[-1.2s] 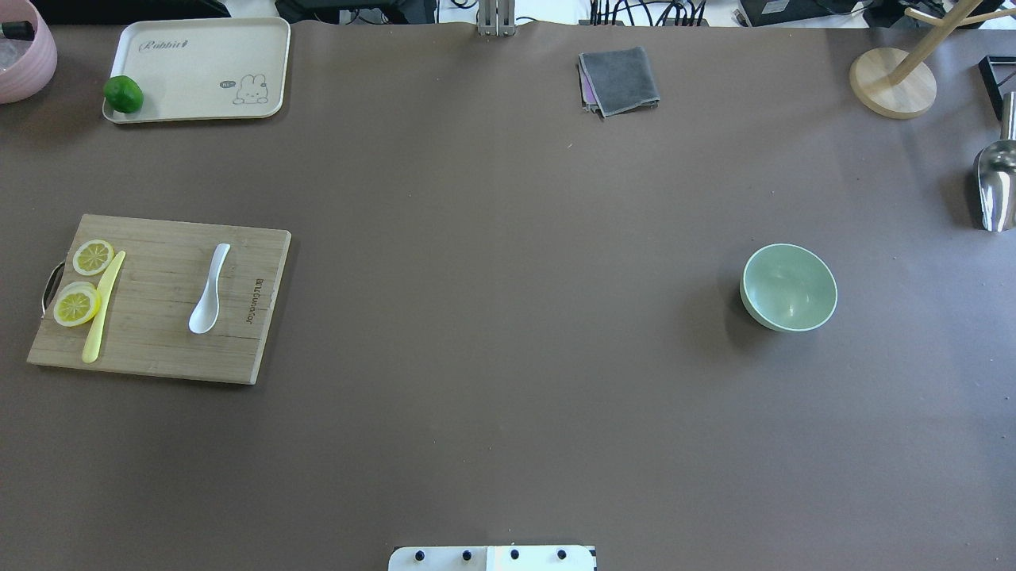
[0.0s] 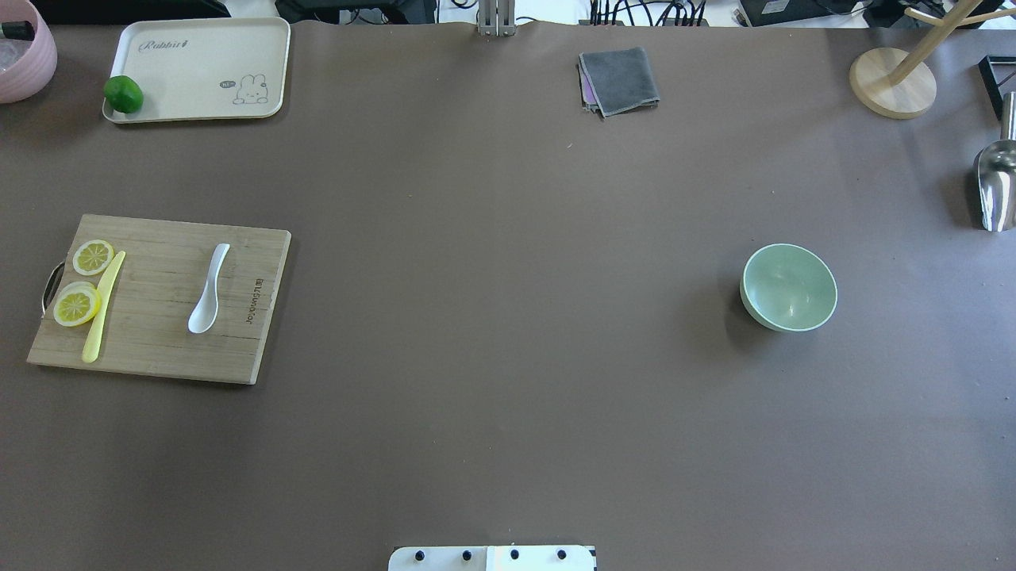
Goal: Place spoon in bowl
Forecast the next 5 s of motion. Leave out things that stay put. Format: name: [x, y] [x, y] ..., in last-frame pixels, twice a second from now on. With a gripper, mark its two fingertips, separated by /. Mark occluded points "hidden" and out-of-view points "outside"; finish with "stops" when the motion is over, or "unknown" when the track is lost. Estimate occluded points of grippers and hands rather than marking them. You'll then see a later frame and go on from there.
white ceramic spoon: [208, 293] [208, 293] [208, 293] [208, 293] [208, 293] [208, 293] [208, 293] [208, 293] [208, 294] [211, 295] [274, 288]
light green bowl: [789, 289] [789, 289] [789, 289] [789, 289] [789, 289] [789, 289] [789, 289] [777, 289] [690, 272] [572, 283] [518, 296]
robot's left gripper: outside outside outside outside outside/[57, 238] [96, 226]/[152, 230] [125, 228]/[181, 231] [139, 237]/[195, 240] [184, 265]/[238, 268] [215, 275]/[234, 276] [282, 259]/[286, 259]
robot's right gripper: outside outside outside outside [899, 230]/[954, 232] [822, 266]/[869, 265] [802, 284]/[842, 281] [811, 289]/[813, 288] [724, 277]/[727, 277] [613, 295]/[615, 296] [555, 310]/[557, 311]

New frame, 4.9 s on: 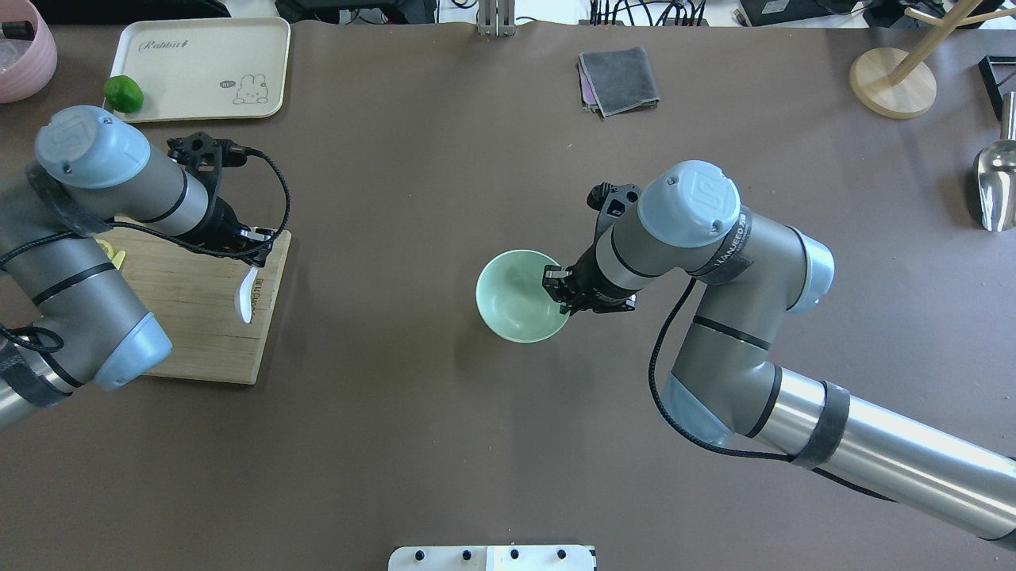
white ceramic spoon: [248, 287] [368, 293] [435, 306] [497, 319] [492, 321] [486, 324] stops
light green bowl: [522, 295] [502, 301] stops
robot's left gripper: [261, 261]/[265, 261] [372, 263]/[376, 262] [460, 279]/[464, 279] [493, 279]/[505, 279] [387, 239]/[444, 239] [205, 222]/[258, 238] [11, 208]/[63, 234] outside outside outside outside
robot's right gripper: [564, 308]/[567, 309] [541, 310]/[546, 311] [597, 270]/[647, 286] [692, 252]/[747, 265] [733, 243]/[789, 255] [865, 223]/[921, 229] [991, 226]/outside outside outside outside outside

